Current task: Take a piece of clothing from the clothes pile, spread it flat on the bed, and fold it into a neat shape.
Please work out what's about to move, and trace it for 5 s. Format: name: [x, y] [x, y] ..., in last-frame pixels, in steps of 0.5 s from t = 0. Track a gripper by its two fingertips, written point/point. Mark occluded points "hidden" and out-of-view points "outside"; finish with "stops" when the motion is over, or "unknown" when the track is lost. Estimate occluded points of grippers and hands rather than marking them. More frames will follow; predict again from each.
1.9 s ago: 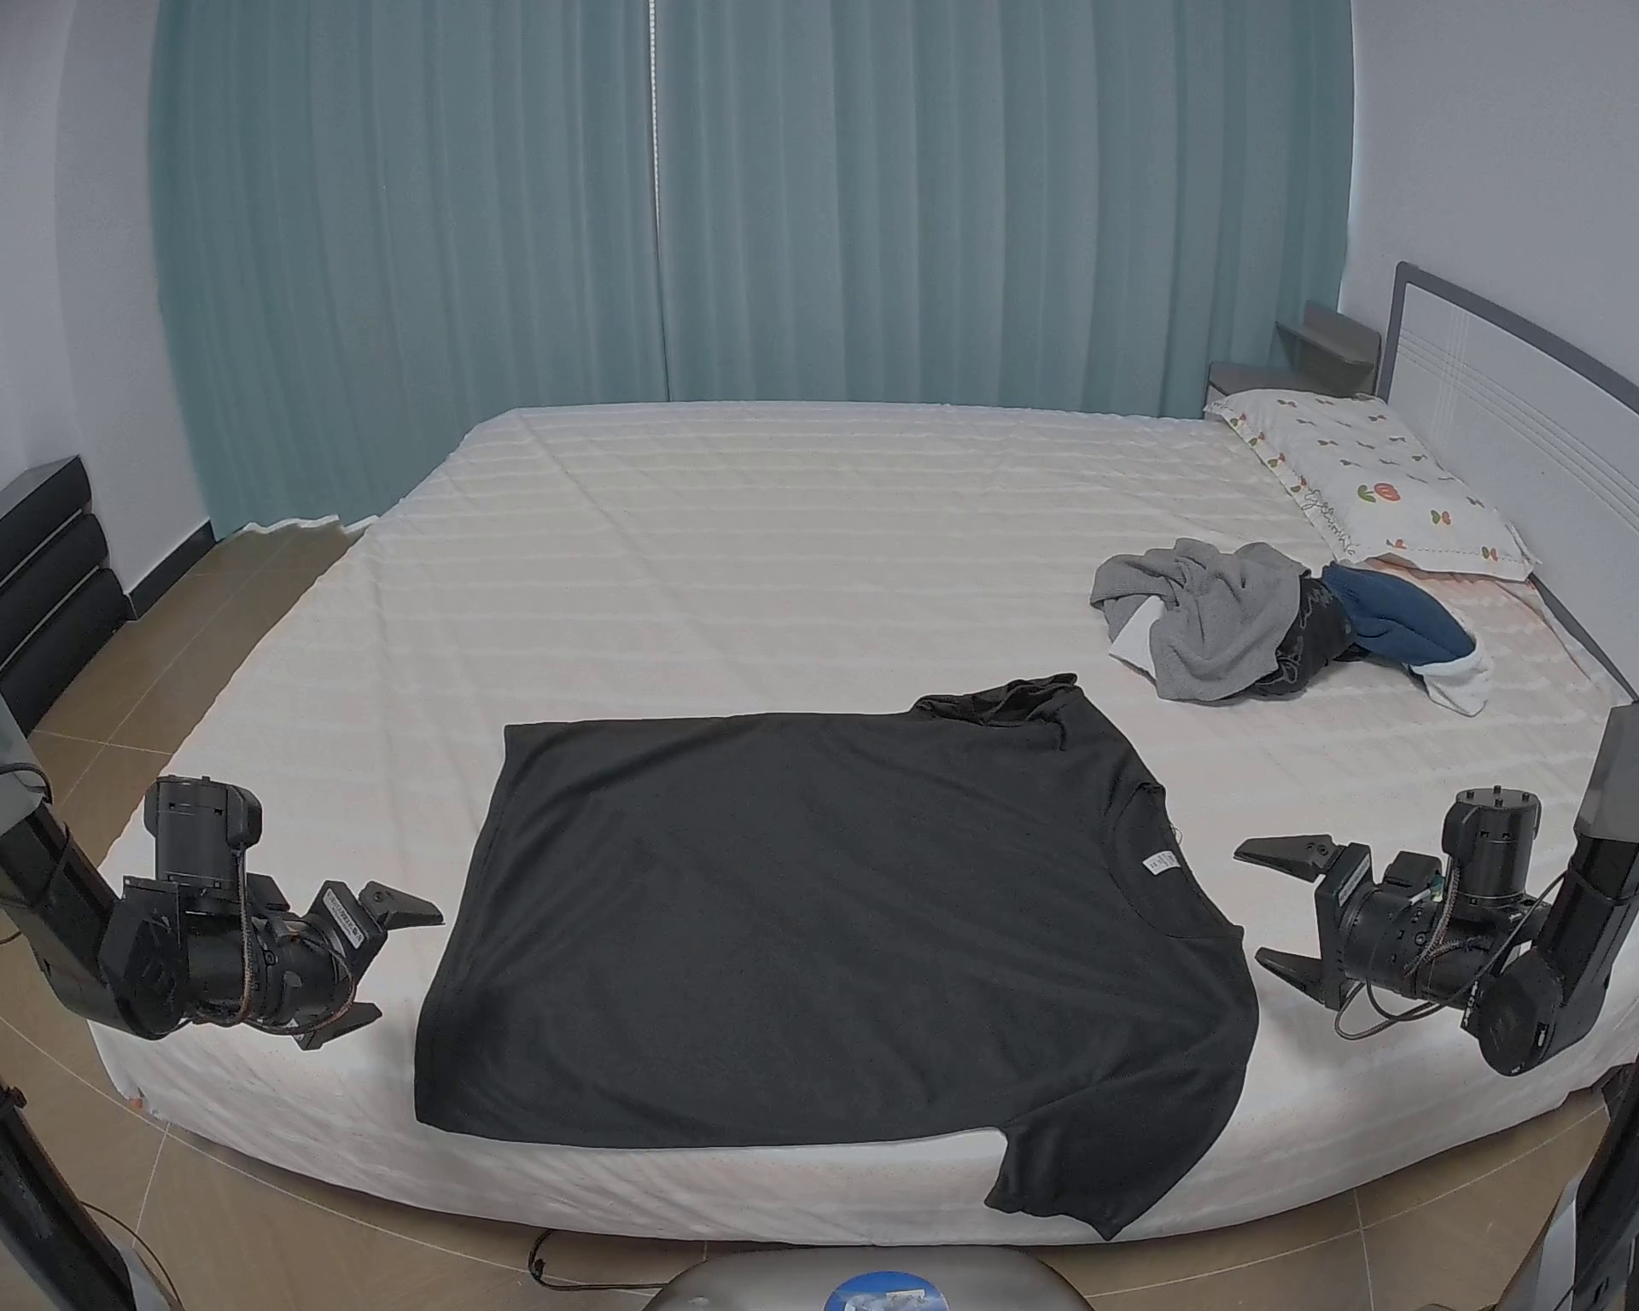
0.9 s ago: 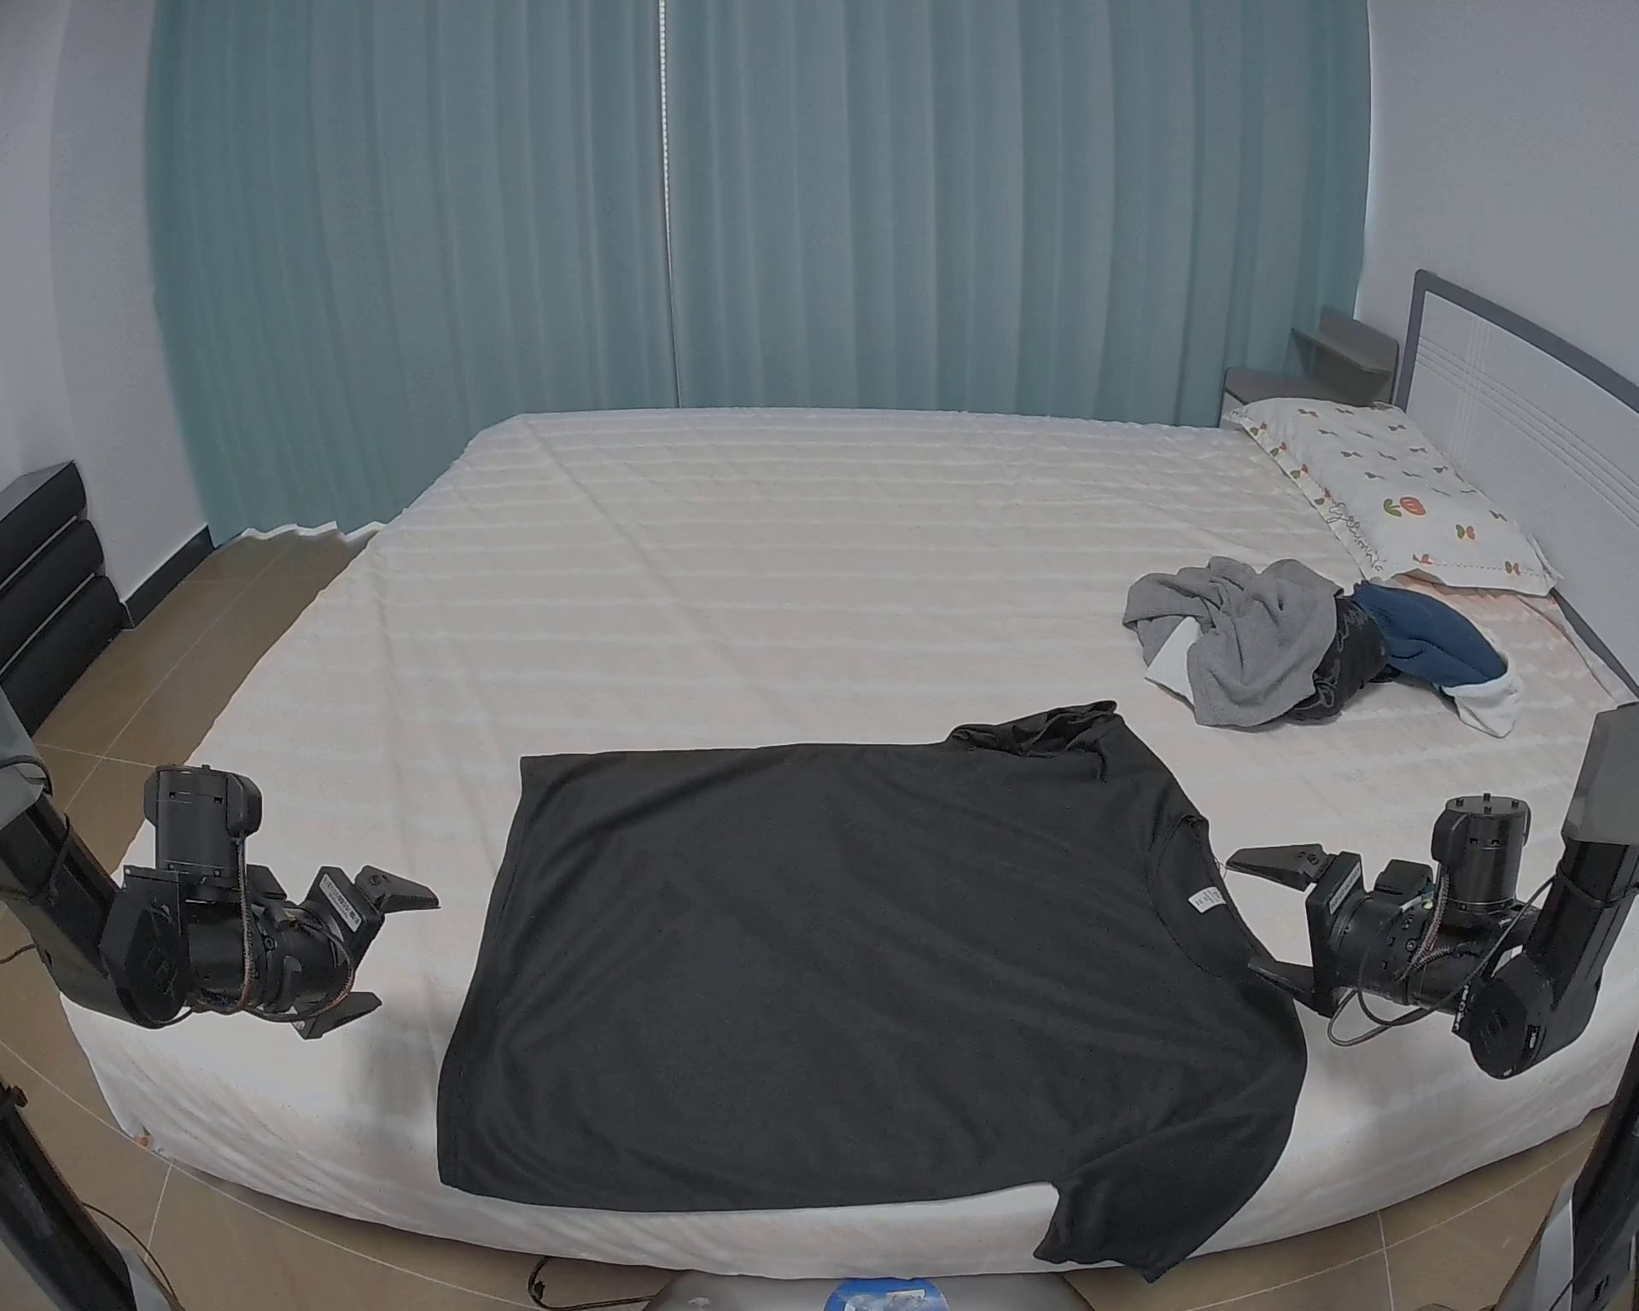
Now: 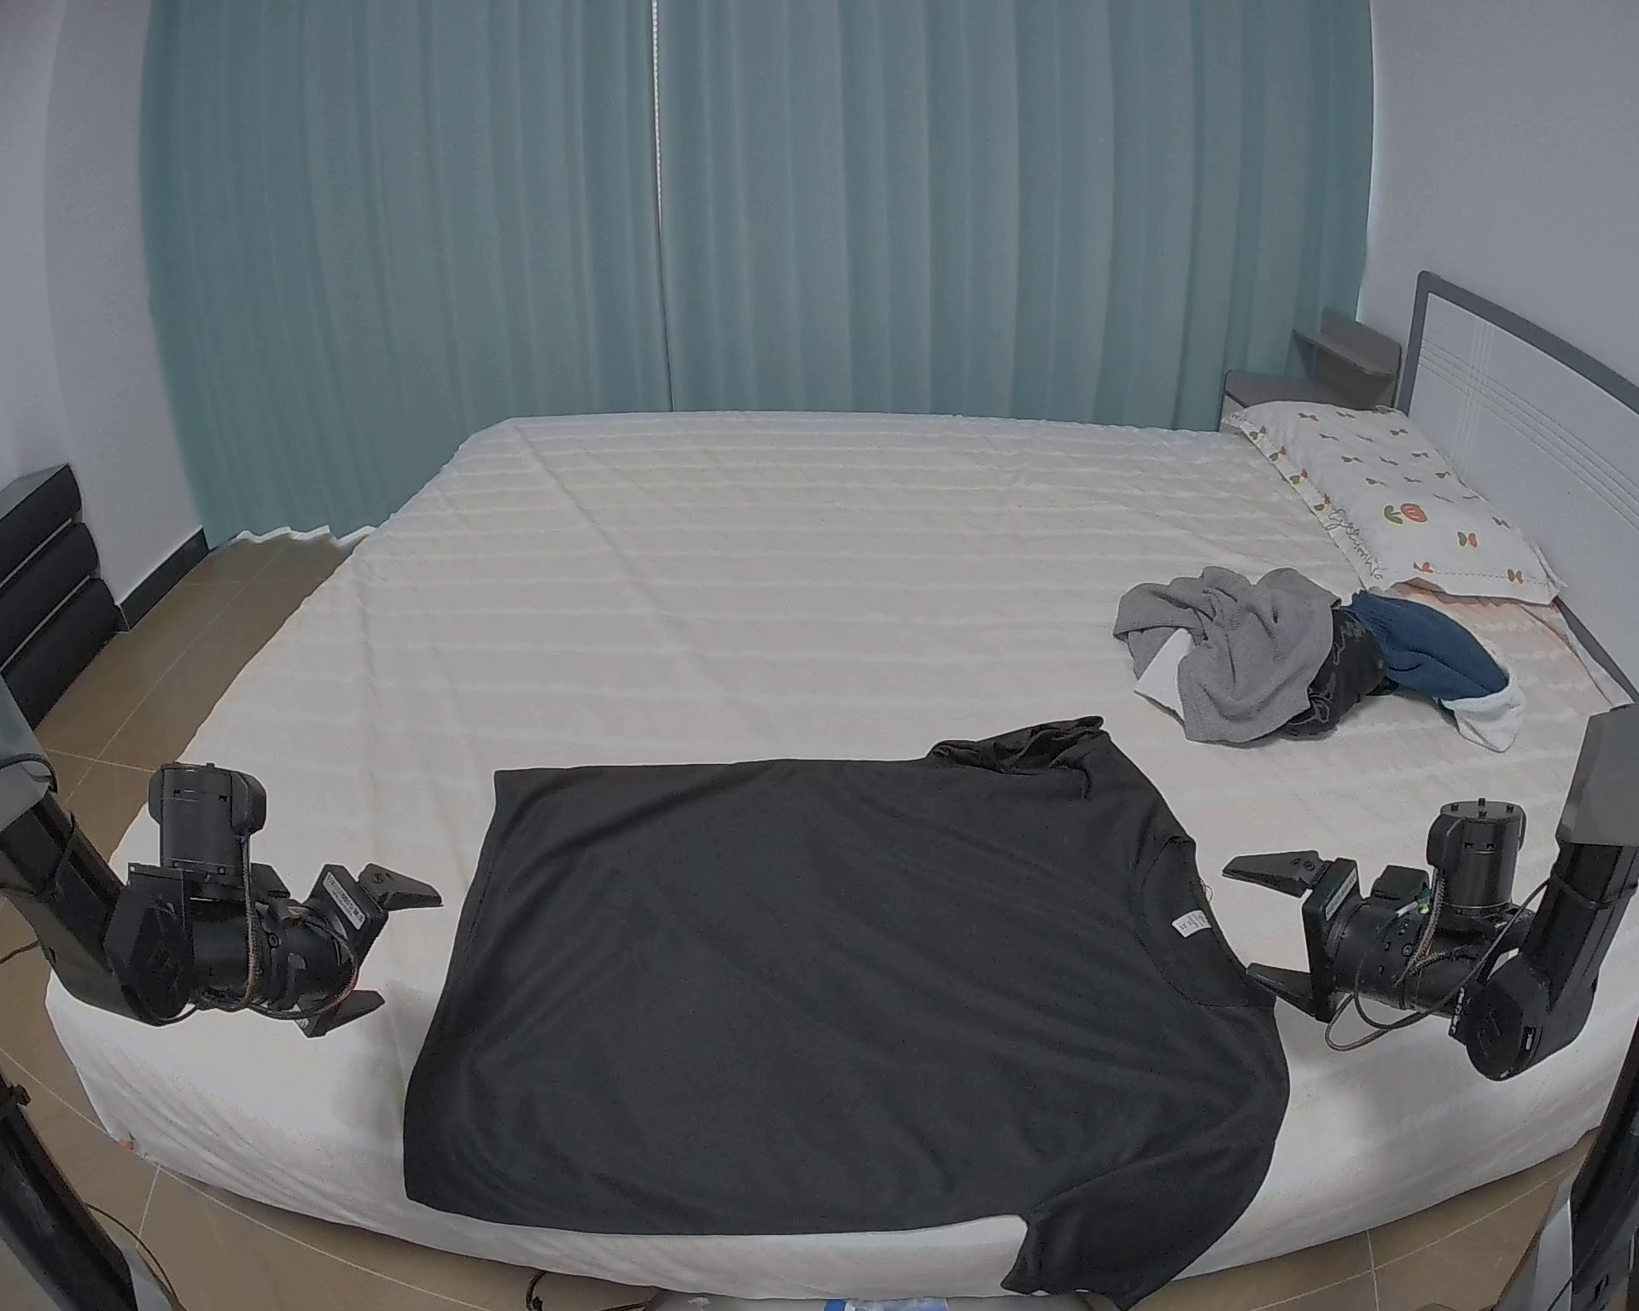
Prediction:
robot's left gripper: [378, 996]/[434, 901] [379, 999]/[436, 904] [381, 1001]/[437, 907] [383, 954]/[438, 858] [419, 856]/[474, 767] [464, 779]/[519, 699] [493, 800]/[532, 749] [486, 758]/[490, 754] [471, 732]/[474, 728] [457, 767]/[494, 714] [445, 773]/[486, 686]
robot's right gripper: [1233, 859]/[1253, 957] [1229, 865]/[1250, 962] [1225, 869]/[1247, 966] [1218, 875]/[1241, 972] [1213, 883]/[1235, 979] [1207, 892]/[1230, 987] [1203, 895]/[1227, 989] [1200, 899]/[1224, 992] [1196, 902]/[1221, 995] [1183, 886]/[1210, 978] [1111, 799]/[1152, 889]

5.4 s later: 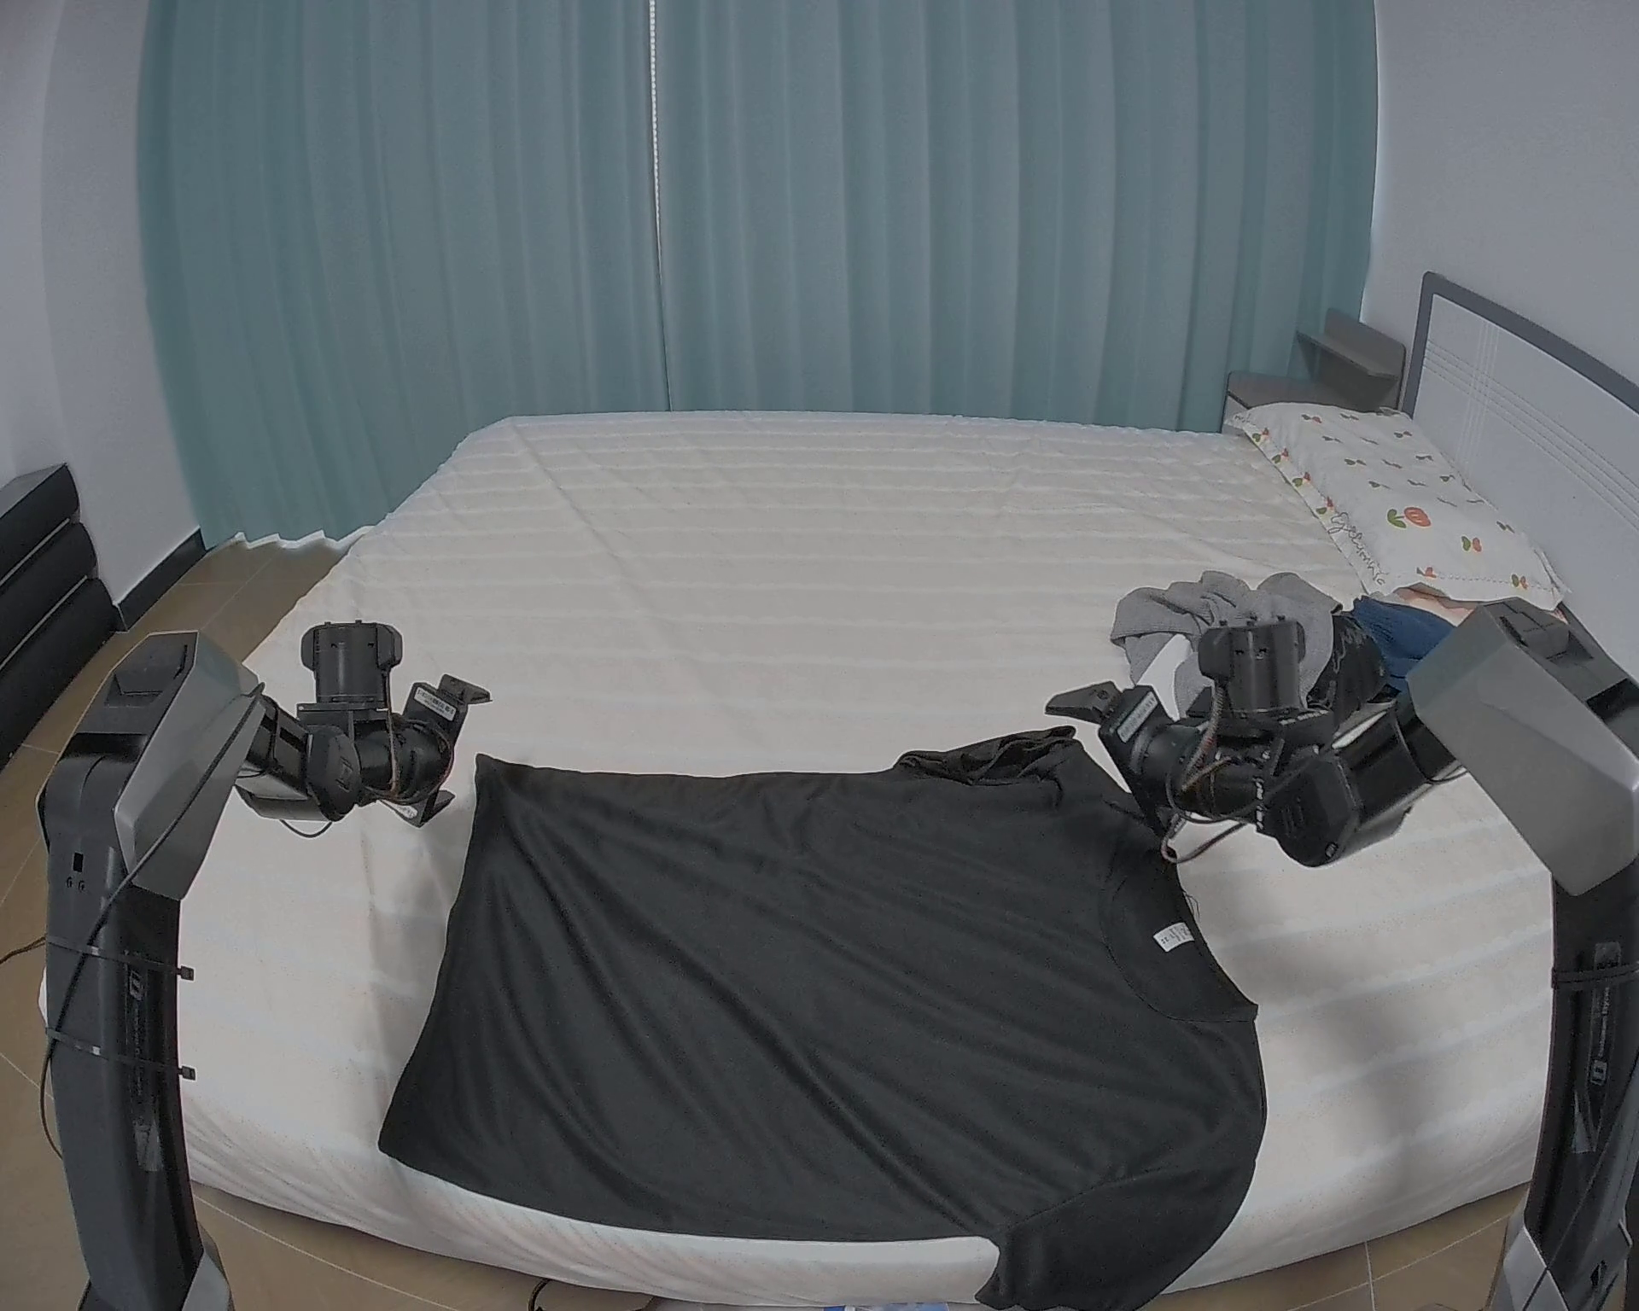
black T-shirt: [840, 1011] [840, 1011] [840, 1011] [840, 1011] [840, 1009] [844, 1005] [847, 982] [848, 965] stops
robot's left gripper: [450, 797]/[484, 703] [449, 798]/[483, 701] [451, 779]/[484, 684] [441, 780]/[479, 691] [454, 791]/[500, 709] [474, 792]/[521, 726] [492, 757]/[495, 753] [471, 718]/[474, 713] [481, 736]/[484, 731] [469, 772]/[509, 709] [442, 804]/[489, 723]
robot's right gripper: [1048, 690]/[1104, 775] [1053, 704]/[1130, 747] [1074, 711]/[1145, 757] [1082, 747]/[1120, 770] [1118, 736]/[1121, 738] [1144, 725]/[1148, 728] [1140, 718]/[1143, 721] [1159, 688]/[1162, 691] [1154, 703]/[1158, 706] [1121, 695]/[1182, 743] [1150, 744]/[1211, 801]

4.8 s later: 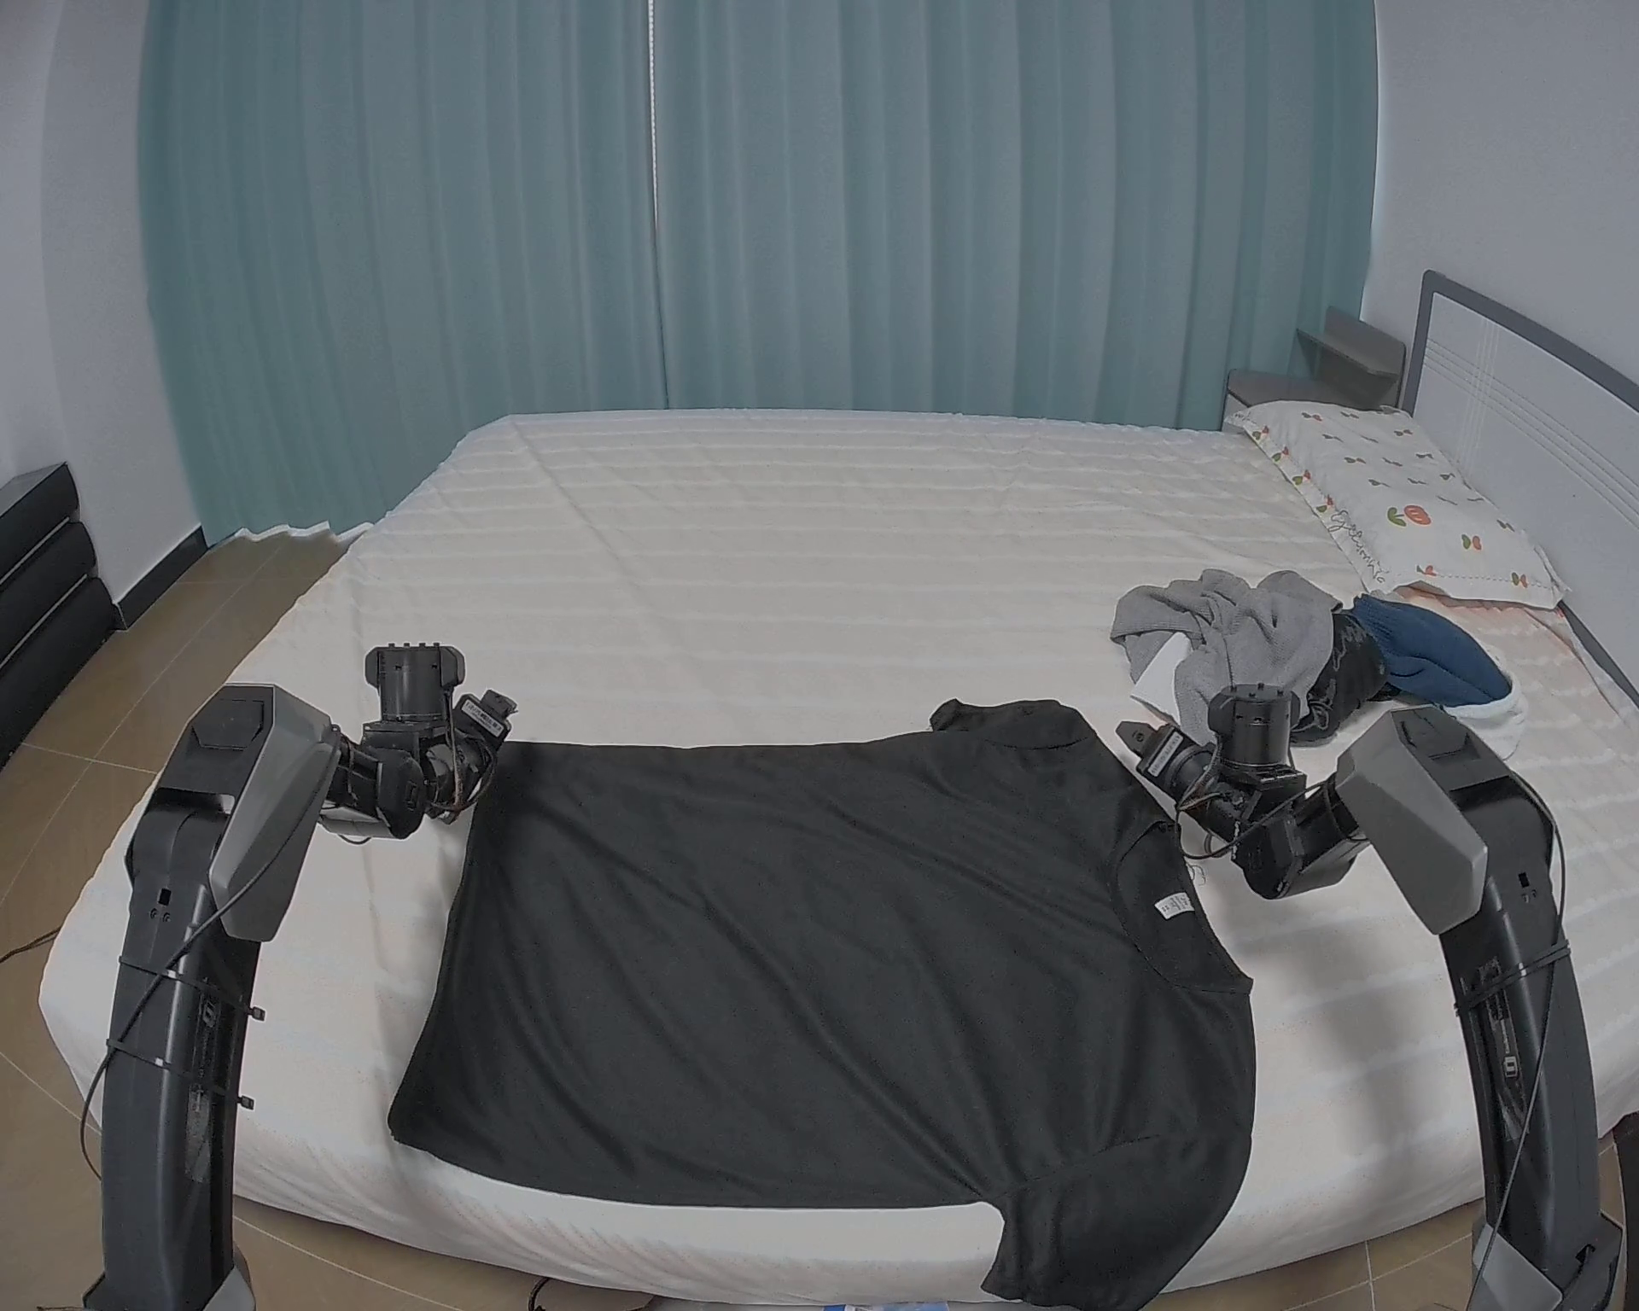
black T-shirt: [848, 973] [846, 957] [845, 940] [843, 898] [843, 884] stops
robot's left gripper: [457, 791]/[504, 714] [421, 836]/[470, 746] [400, 980]/[451, 878] [401, 1026]/[457, 935] [412, 1052]/[479, 973] [429, 1033]/[490, 962] [436, 1044]/[441, 1039] [410, 1036]/[414, 1032] [409, 1037]/[413, 1032] [414, 1042]/[418, 1037] [424, 1045]/[428, 1041]
robot's right gripper: [1136, 724]/[1198, 776] [1181, 790]/[1240, 855] [1237, 860]/[1279, 938] [1241, 909]/[1277, 990] [1238, 914]/[1274, 995] [1241, 912]/[1276, 993] [1240, 927]/[1278, 1006] [1218, 957]/[1264, 1027] [1191, 934]/[1240, 1001] [1207, 946]/[1218, 958] [1217, 897]/[1220, 900]

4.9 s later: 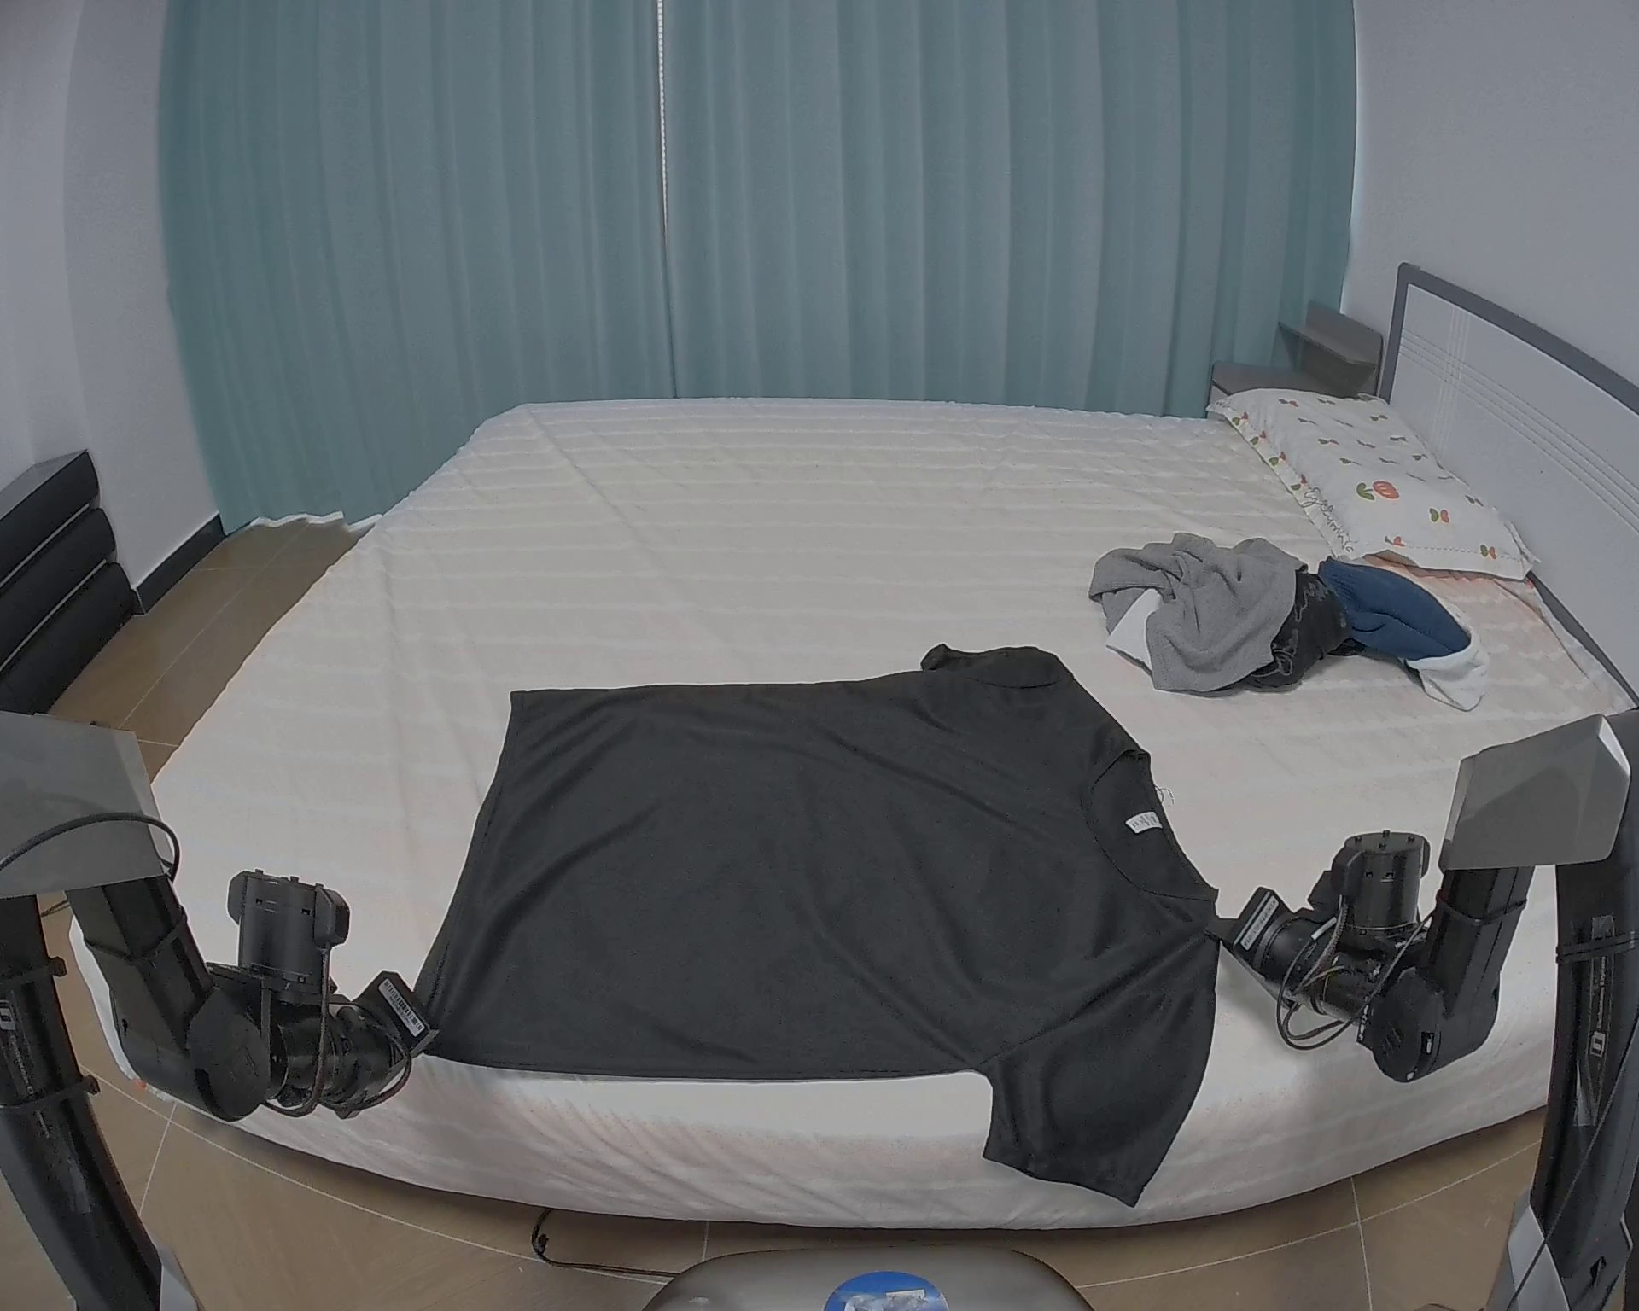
black T-shirt: [835, 883] [832, 878] [832, 878] [832, 878] [832, 878] [840, 883] [843, 891] [843, 909] [843, 930] [844, 944] [847, 951]
robot's left gripper: [423, 1045]/[428, 1041] [424, 1044]/[429, 1039] [424, 1045]/[429, 1040] [425, 1044]/[429, 1039] [425, 1045]/[429, 1040] [420, 1045]/[425, 1040] [411, 1059]/[416, 1055] [401, 1088]/[406, 1085] [386, 1120]/[392, 1118] [393, 1147]/[400, 1146] [377, 1175]/[384, 1176]
robot's right gripper: [1219, 908]/[1222, 911] [1199, 844]/[1225, 874] [1195, 903]/[1245, 963] [1143, 991]/[1201, 1033] [1152, 1008]/[1185, 1030] [1213, 1057]/[1217, 1059] [1222, 1082]/[1225, 1084] [1239, 1110]/[1243, 1111] [1246, 1134]/[1250, 1134] [1272, 1153]/[1276, 1153] [1293, 1173]/[1299, 1172]

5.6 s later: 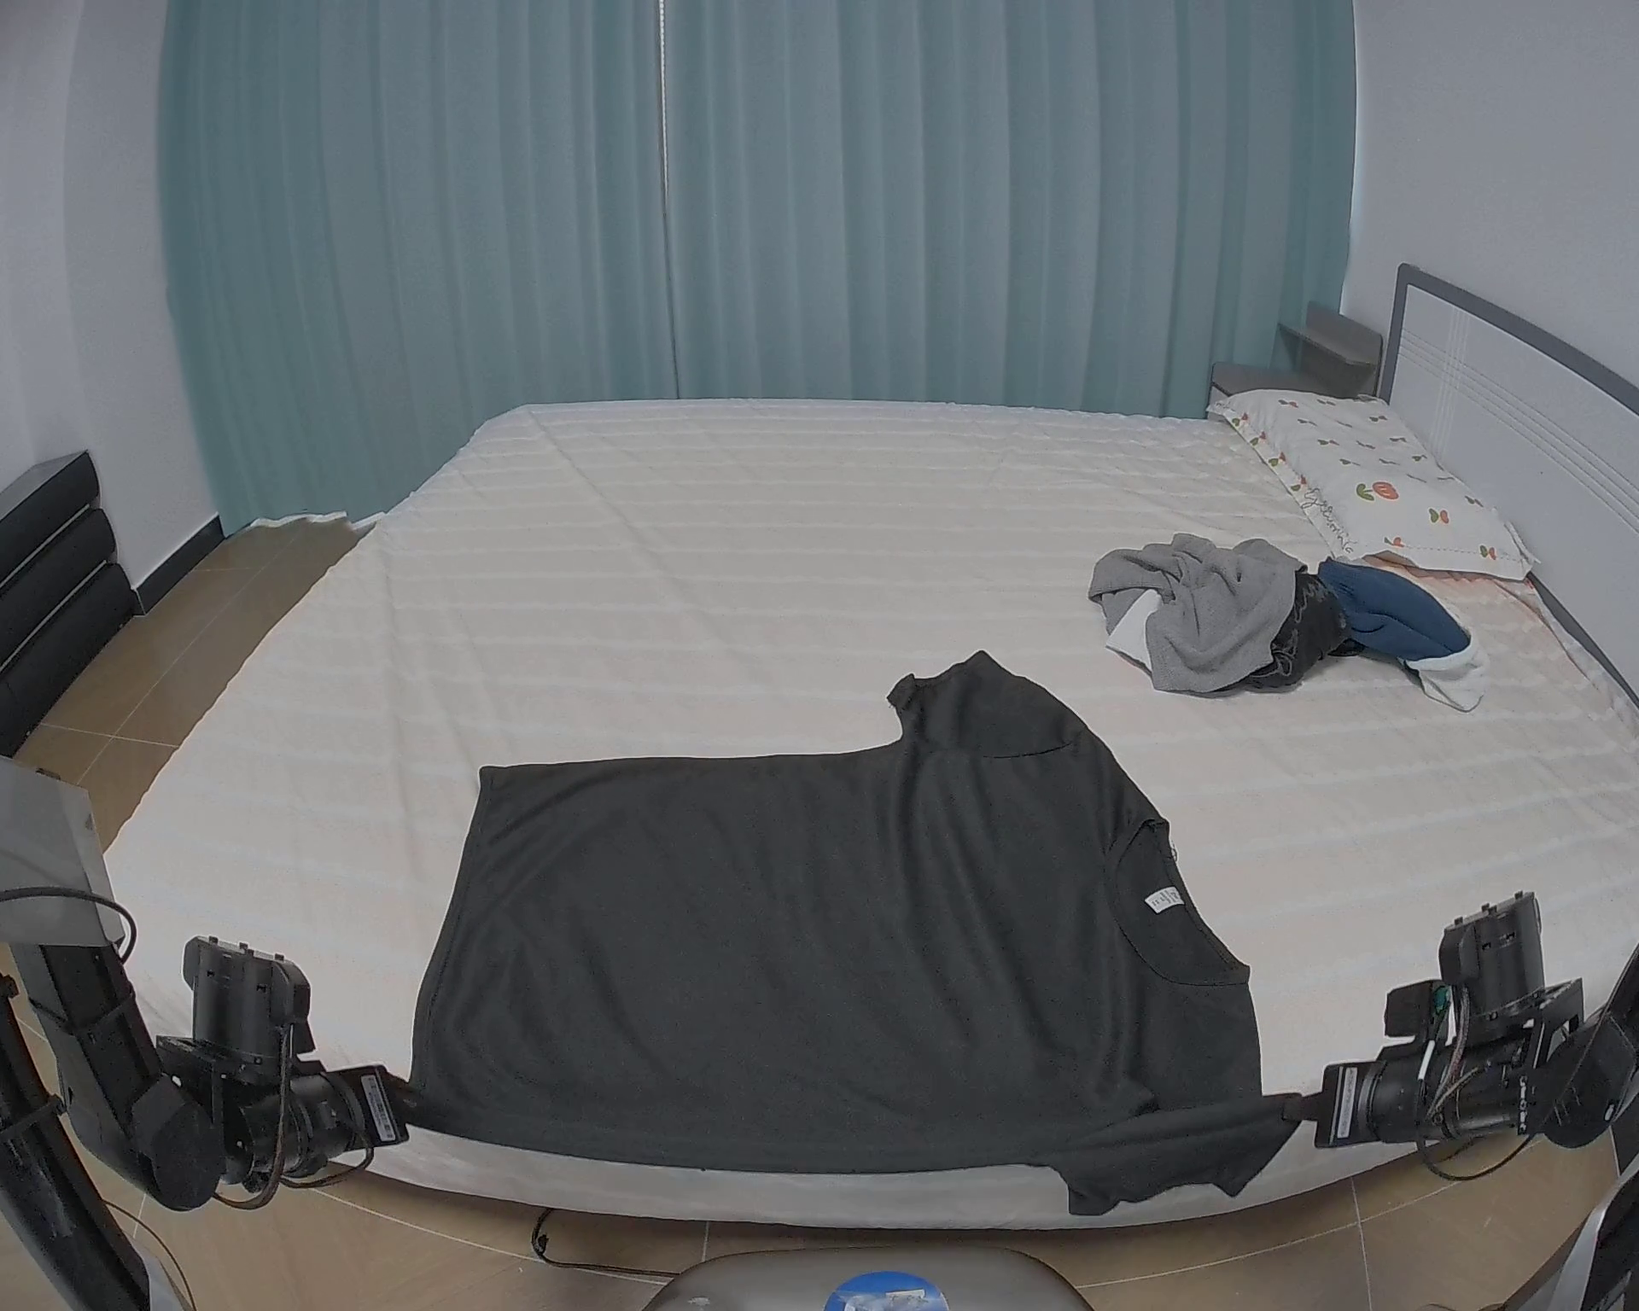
black T-shirt: [850, 960] [850, 933] [850, 917] stops
robot's left gripper: [373, 1091]/[380, 1090] [380, 1005]/[386, 1003] [359, 977]/[366, 974] [379, 978]/[385, 975] [387, 955]/[393, 952] [394, 956]/[400, 953] [412, 952]/[418, 949] [428, 951]/[434, 948] [440, 953]/[446, 950] [406, 980]/[488, 925] [380, 959]/[450, 887]
robot's right gripper: [1294, 1080]/[1299, 1080] [1287, 976]/[1292, 976] [1289, 973]/[1294, 974] [1286, 957]/[1291, 958] [1260, 922]/[1264, 922] [1252, 922]/[1257, 922] [1231, 905]/[1236, 906] [1215, 908]/[1219, 909] [1204, 911]/[1211, 912] [1161, 877]/[1243, 912] [1184, 869]/[1234, 947]

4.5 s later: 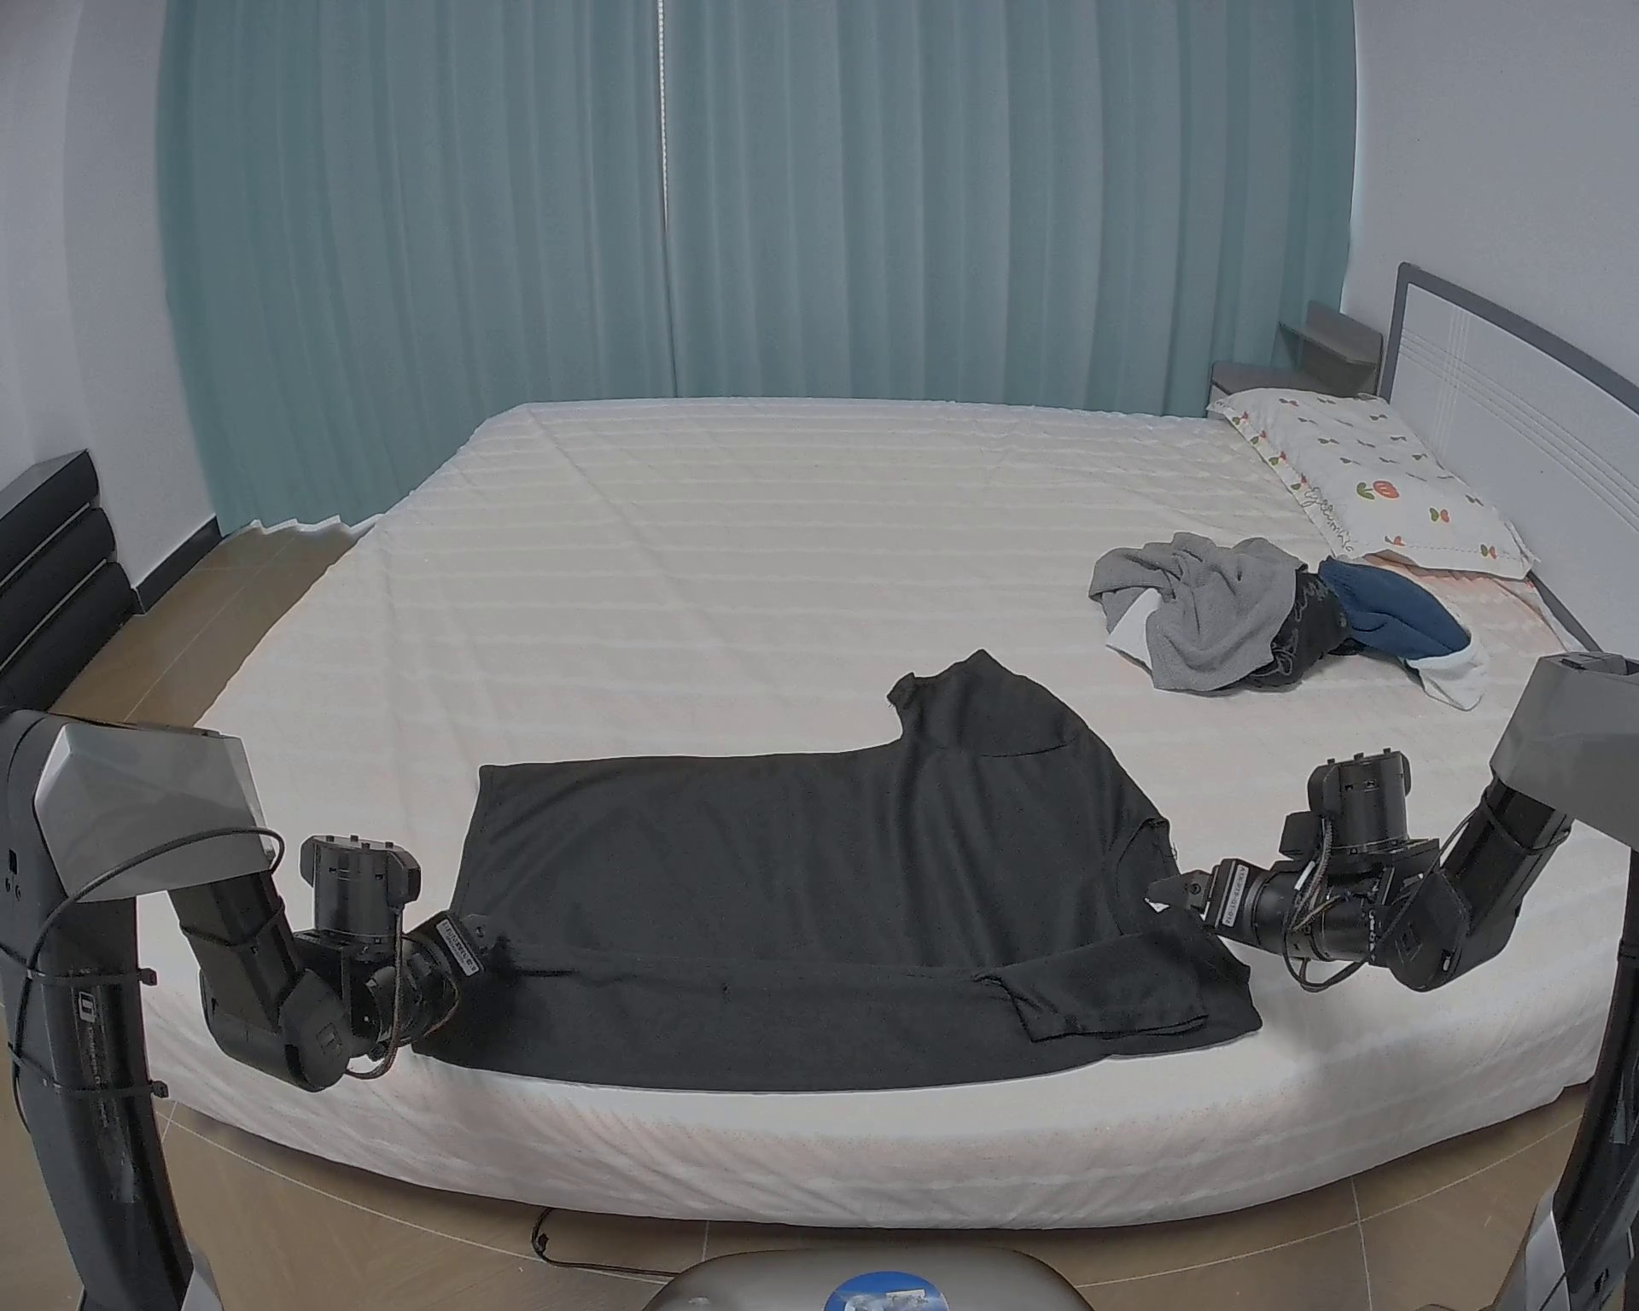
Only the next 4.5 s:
black T-shirt: [845, 914] [845, 914] [850, 912] [818, 918] [809, 927] [830, 931] [851, 935] stops
robot's left gripper: [406, 980]/[488, 925] [380, 959]/[450, 887] [386, 984]/[441, 897] [385, 980]/[445, 895] [384, 980]/[443, 895] [444, 983]/[505, 894] [499, 1016]/[572, 933] [502, 988]/[574, 906] [480, 963]/[543, 876] [444, 1003]/[511, 921]
robot's right gripper: [1161, 877]/[1243, 912] [1184, 869]/[1234, 947] [1209, 860]/[1228, 962] [1205, 865]/[1223, 967] [1203, 867]/[1221, 969] [1200, 870]/[1219, 971] stops

